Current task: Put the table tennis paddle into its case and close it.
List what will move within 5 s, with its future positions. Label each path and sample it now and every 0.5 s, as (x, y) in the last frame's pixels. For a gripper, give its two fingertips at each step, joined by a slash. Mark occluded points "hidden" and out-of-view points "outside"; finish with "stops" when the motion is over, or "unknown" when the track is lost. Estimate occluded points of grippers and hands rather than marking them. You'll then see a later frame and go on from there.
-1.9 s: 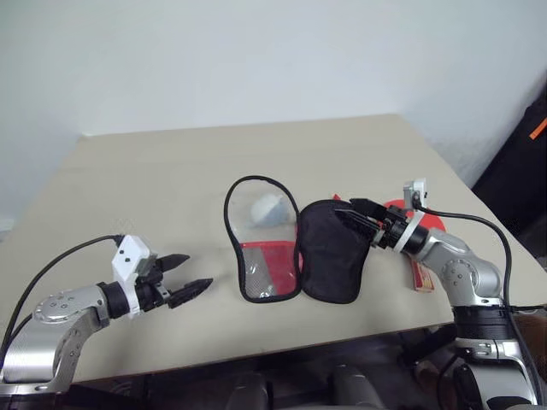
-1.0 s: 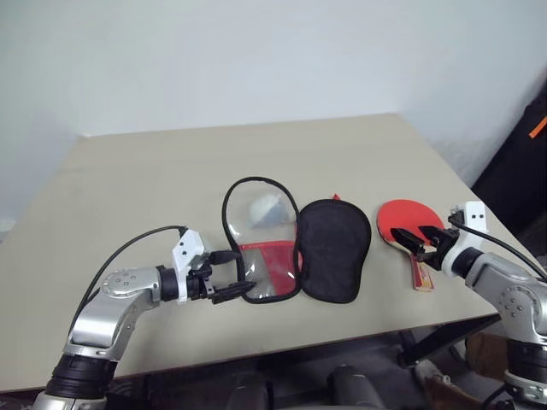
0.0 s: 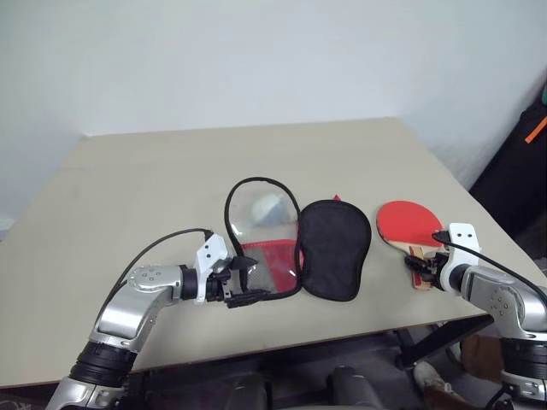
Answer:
red table tennis paddle: (412, 234) (409, 232) (366, 223) (342, 222) (345, 229) (344, 231) (344, 231) (346, 230) (345, 232) (344, 235) (339, 235)
left gripper: (271, 293)/(259, 262) (272, 295)/(259, 264) (274, 293)/(263, 262) (277, 293)/(267, 262) (280, 292)/(270, 261) (281, 291)/(270, 260) (282, 291)/(271, 262) (282, 292)/(272, 262) (281, 292)/(271, 262) stops
right gripper: (404, 258)/(429, 256) (409, 256)/(425, 254) (367, 247)/(382, 245) (344, 246)/(359, 245) (348, 253)/(361, 251) (345, 254)/(359, 252) (344, 253)/(358, 251) (347, 251)/(360, 249) (341, 251)/(360, 250) (336, 254)/(360, 253) (324, 267)/(352, 261)

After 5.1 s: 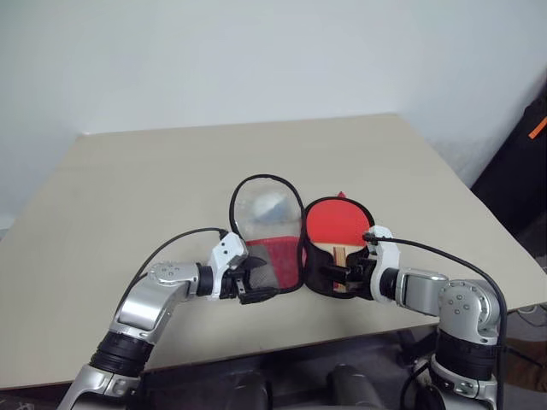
red table tennis paddle: (338, 235) (339, 235) (341, 235) (341, 235) (341, 235) (341, 235) (341, 235) (341, 235) (340, 241) (338, 245) (340, 246)
red and black paddle case: (303, 239) (303, 239) (303, 239) (308, 238) (315, 236) (338, 239) (339, 242) (341, 244) (338, 251) (338, 256) (338, 257)
left gripper: (278, 291)/(267, 262) (277, 285)/(266, 256) (266, 225)/(250, 212) (283, 226)/(264, 216) (310, 236)/(291, 225) (328, 243)/(314, 233) (334, 250)/(324, 244) (341, 257)/(333, 255) (325, 270)/(320, 267) (332, 277)/(325, 274) (325, 284)/(319, 280)
right gripper: (320, 269)/(350, 262) (356, 246)/(380, 236) (369, 196)/(394, 196) (375, 190)/(399, 194) (380, 185)/(403, 191) (390, 176)/(413, 186) (389, 182)/(413, 192) (388, 187)/(412, 197) (386, 190)/(412, 198) stops

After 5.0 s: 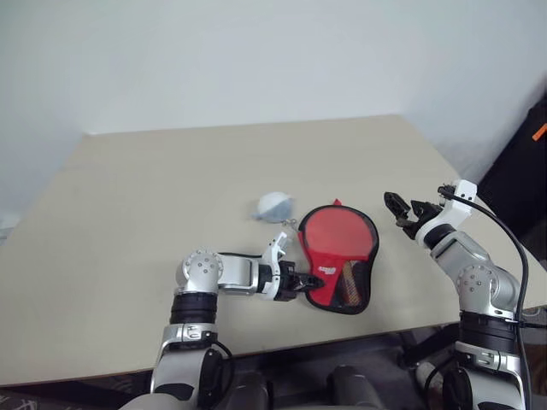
red table tennis paddle: (340, 246) (339, 261) (338, 277) (337, 275) (340, 276) (339, 276) (339, 276) (338, 276) (338, 276) (340, 274) (346, 274)
red and black paddle case: (338, 257) (337, 274) (335, 291) (334, 289) (338, 291) (337, 291) (337, 291) (336, 290) (336, 290) (337, 289) (344, 289)
blue and white plush keychain: (273, 208) (277, 216) (282, 224) (282, 224) (282, 224) (282, 224) (282, 224) (282, 224) (289, 216) (342, 202) (395, 220)
left gripper: (325, 284)/(319, 280) (321, 305)/(315, 301) (317, 325)/(311, 322) (329, 307)/(320, 302) (335, 264)/(311, 243) (346, 276)/(325, 251) (345, 281)/(325, 256) (344, 287)/(325, 261) (344, 287)/(325, 261) (345, 286)/(327, 260) (349, 287)/(331, 260)
right gripper: (385, 192)/(411, 201) (380, 194)/(406, 202) (376, 196)/(402, 203) (369, 196)/(395, 201) (356, 181)/(381, 179) (329, 195)/(352, 188) (302, 212)/(320, 201) (274, 229)/(289, 213) (290, 214)/(296, 209) (340, 202)/(346, 198) (397, 222)/(400, 217)

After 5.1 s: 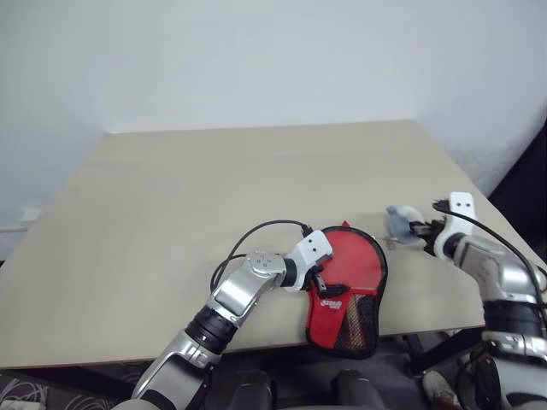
blue and white plush keychain: (406, 225) (422, 261) (418, 288) (405, 313) (391, 338) (385, 359) (382, 355) (375, 316) (363, 278) (360, 284) (356, 291)
left gripper: (350, 287)/(332, 261) (351, 289)/(333, 262) (351, 292)/(334, 264) (352, 294)/(334, 266) (352, 296)/(335, 267) (352, 295)/(334, 267) (350, 293)/(332, 265) (348, 291)/(330, 264) (348, 291)/(330, 264) (346, 289)/(327, 261) (337, 278)/(317, 251)
right gripper: (409, 227)/(411, 223) (425, 264)/(428, 260) (421, 292)/(425, 288) (409, 320)/(412, 315) (396, 348)/(400, 342) (393, 370)/(397, 364) (392, 361)/(396, 355) (383, 320)/(387, 315) (367, 277)/(373, 273) (366, 263)/(381, 257) (368, 247)/(385, 244)

